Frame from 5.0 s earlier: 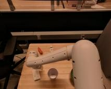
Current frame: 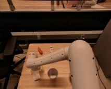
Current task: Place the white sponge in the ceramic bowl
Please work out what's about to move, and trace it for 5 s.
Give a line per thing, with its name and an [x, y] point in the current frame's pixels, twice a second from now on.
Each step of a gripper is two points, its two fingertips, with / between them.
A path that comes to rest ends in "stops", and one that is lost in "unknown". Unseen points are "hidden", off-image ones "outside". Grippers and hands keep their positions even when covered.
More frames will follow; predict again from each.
white sponge: [36, 75] [36, 75] [36, 75] [37, 75] [37, 76] [37, 74] [40, 69] [44, 63] [47, 64] [50, 63] [54, 63]
robot's right gripper: [42, 70]/[30, 72] [42, 70]/[30, 72] [42, 70]/[30, 72] [42, 72]/[31, 74] [38, 72]/[34, 73] [36, 71]/[36, 71] [38, 64]/[37, 65] [43, 60]/[42, 60] [46, 61]/[45, 61] [50, 60]/[49, 60] [54, 59]/[52, 59]

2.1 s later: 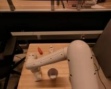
white sponge: [38, 76] [37, 73] [41, 67] [44, 63] [47, 64] [51, 63] [55, 63] [59, 63] [63, 63] [68, 65] [72, 66]
robot's right gripper: [38, 73]/[35, 73] [36, 70]/[36, 70] [39, 63]/[38, 63] [43, 61]/[43, 61] [47, 61]/[47, 61] [51, 59]/[49, 59] [55, 59]/[54, 59] [57, 59]/[56, 59] [63, 59]/[62, 59] [68, 61]/[67, 60] [72, 62]/[71, 61]

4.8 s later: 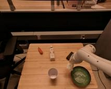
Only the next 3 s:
white sponge: [70, 66] [74, 67] [76, 68] [77, 68] [77, 68] [77, 68] [78, 69]
robot's right gripper: [71, 61]/[70, 61] [74, 63]/[73, 62] [76, 64]/[75, 64] [77, 65]/[76, 64] [80, 66]/[74, 63] [80, 66]/[74, 63] [81, 67]/[74, 62]

